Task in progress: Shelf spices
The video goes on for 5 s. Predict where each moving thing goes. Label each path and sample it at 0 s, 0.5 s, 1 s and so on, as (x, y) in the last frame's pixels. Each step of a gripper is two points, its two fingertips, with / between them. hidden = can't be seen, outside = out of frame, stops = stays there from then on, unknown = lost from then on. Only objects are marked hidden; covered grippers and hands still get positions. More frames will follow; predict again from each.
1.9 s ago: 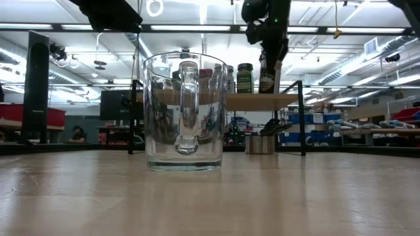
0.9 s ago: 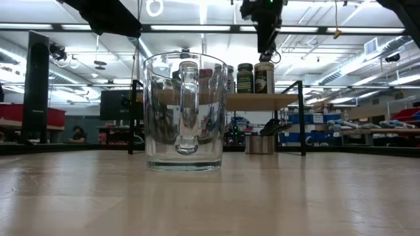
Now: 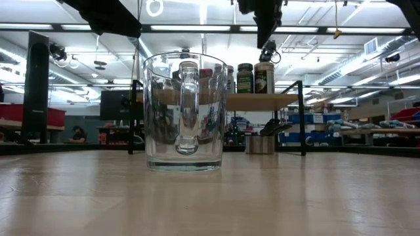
robot's left gripper: (141, 36)/(142, 28) (141, 36)/(142, 28) (140, 36)/(141, 29) (140, 36)/(141, 29) (140, 36)/(141, 29) (140, 36)/(141, 29) (140, 36)/(141, 29) (140, 36)/(141, 29) (140, 36)/(141, 29) (140, 36)/(141, 29) (145, 30)/(148, 22)
robot's right gripper: (258, 47)/(258, 47) (262, 65)/(262, 65) (267, 71)/(267, 71) (267, 71)/(267, 71) (249, 64)/(249, 64) (244, 65)/(244, 65) (249, 67)/(249, 67) (249, 66)/(249, 66) (248, 66)/(248, 66) (254, 78)/(254, 78) (241, 49)/(241, 49)

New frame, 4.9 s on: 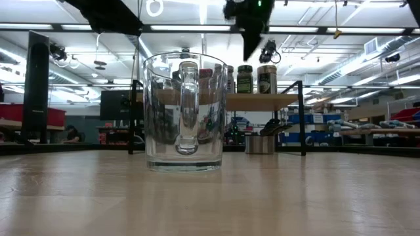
robot's left gripper: (141, 35)/(143, 28) (174, 34)/(183, 28) (162, 55)/(175, 55) (167, 75)/(178, 75) (169, 81)/(179, 83) (175, 80)/(178, 81) (178, 84)/(178, 84) (179, 90)/(179, 90) (183, 91)/(183, 91) (182, 76)/(182, 76) (149, 28)/(149, 28)
robot's right gripper: (246, 65)/(246, 65) outside (281, 36)/(281, 36) (252, 32)/(252, 32) (253, 36)/(253, 36) (253, 37)/(253, 37) (252, 36)/(252, 36) (252, 36)/(252, 36) (252, 36)/(252, 36) (249, 37)/(249, 37) (226, 50)/(226, 50)

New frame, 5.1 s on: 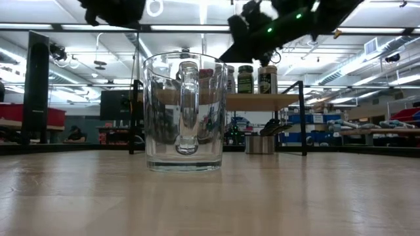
robot's left gripper: (142, 28)/(142, 28) (134, 29)/(134, 29) (134, 30)/(134, 30) (134, 33)/(134, 33) (134, 33)/(134, 33) (134, 33)/(134, 33) (134, 33)/(134, 33) (136, 34)/(136, 34) (135, 35)/(135, 35) (135, 35)/(135, 35) (146, 36)/(146, 36)
robot's right gripper: (221, 58)/(221, 58) (195, 75)/(195, 75) (203, 79)/(203, 79) (206, 81)/(206, 81) (206, 80)/(206, 80) (198, 72)/(198, 72) (175, 48)/(175, 48) (172, 66)/(172, 66) (182, 76)/(182, 76) (185, 76)/(185, 76) (170, 58)/(170, 58)

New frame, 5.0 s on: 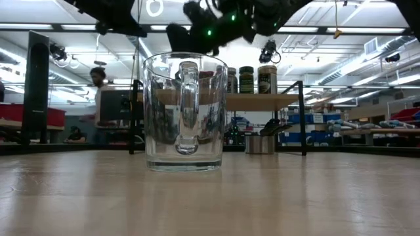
robot's left gripper: (146, 36)/(146, 36) (177, 54)/(177, 54) (188, 72)/(188, 72) (187, 70)/(187, 70) (190, 75)/(190, 75) (189, 78)/(189, 78) (193, 87)/(193, 87) (191, 87)/(191, 87) (190, 86)/(190, 86) (189, 88)/(189, 88) (199, 79)/(199, 80)
robot's right gripper: (170, 58)/(170, 58) outside outside stops

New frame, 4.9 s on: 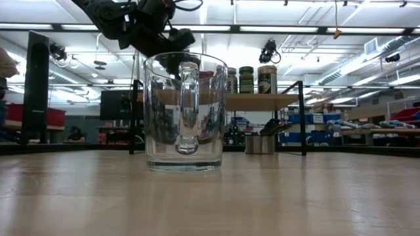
robot's left gripper: (197, 81)/(197, 81) (207, 80)/(207, 80) (205, 85)/(205, 85) (203, 86)/(203, 86) (210, 81)/(210, 81) (212, 82)/(212, 82) (213, 79)/(213, 79) (211, 79)/(211, 79) (218, 71)/(218, 71) (221, 41)/(221, 41) (205, 51)/(205, 51)
robot's right gripper: outside outside outside outside outside outside outside outside outside outside (223, 36)/(223, 36)

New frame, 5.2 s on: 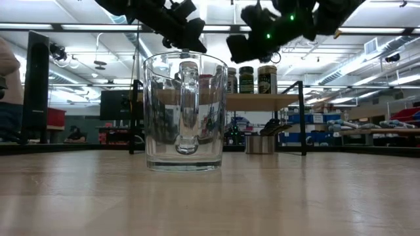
robot's left gripper: (206, 51)/(206, 51) (208, 46)/(208, 46) (207, 47)/(207, 47) (207, 49)/(207, 49) (206, 50)/(206, 50) (206, 48)/(206, 48) (205, 42)/(205, 42) (212, 35)/(212, 35) (222, 55)/(223, 55) (226, 56)/(226, 57) (227, 65)/(229, 66)
robot's right gripper: (230, 56)/(230, 56) (229, 78)/(229, 78) (222, 86)/(222, 86) (226, 87)/(226, 87) (230, 86)/(230, 86) (229, 47)/(229, 47) (255, 23)/(255, 23) (256, 22)/(256, 22) (255, 23)/(255, 23) (252, 25)/(252, 25) (251, 24)/(251, 24)

